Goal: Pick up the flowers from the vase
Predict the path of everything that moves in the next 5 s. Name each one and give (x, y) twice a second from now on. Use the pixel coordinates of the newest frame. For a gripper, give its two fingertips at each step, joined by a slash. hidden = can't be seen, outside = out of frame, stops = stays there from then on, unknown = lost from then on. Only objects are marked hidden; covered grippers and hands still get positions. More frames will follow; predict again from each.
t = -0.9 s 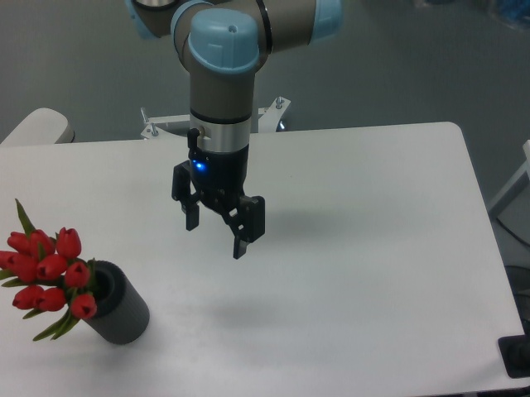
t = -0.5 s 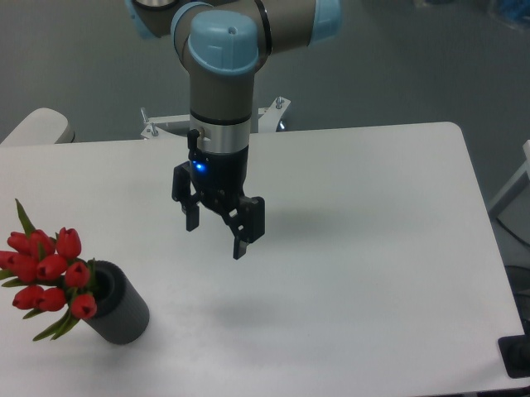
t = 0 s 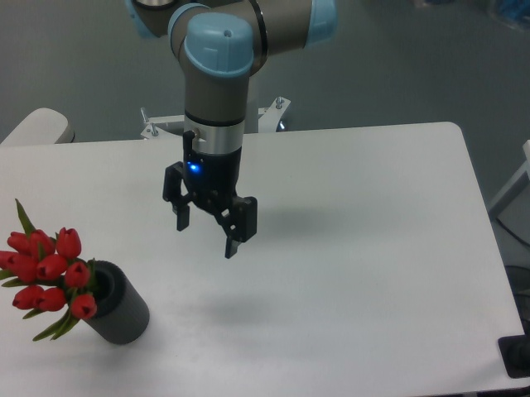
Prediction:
gripper: (231, 254)/(186, 230) (176, 251)/(134, 221) (139, 253)/(101, 215) (142, 268)/(105, 230) (133, 282)/(98, 242) (120, 296)/(90, 253) (101, 296)/(76, 251) (96, 299)/(71, 254) (83, 296)/(67, 264) (79, 294)/(69, 274) (81, 291)/(70, 274)

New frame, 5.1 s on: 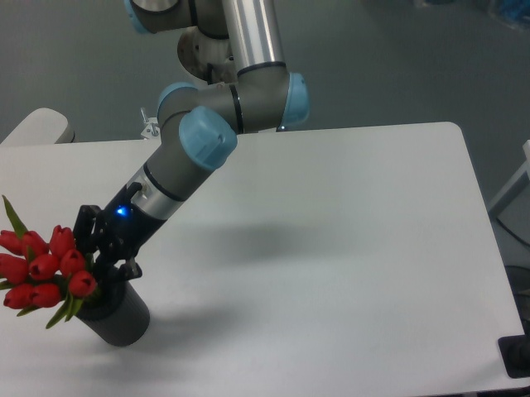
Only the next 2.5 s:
bouquet of red tulips: (46, 269) (41, 264) (36, 251) (38, 239) (62, 241) (119, 263)
gripper: (83, 291)/(72, 273) (69, 279)/(52, 262) (53, 269)/(32, 251) (52, 258)/(29, 241) (79, 259)/(56, 242) (147, 283)/(124, 268)

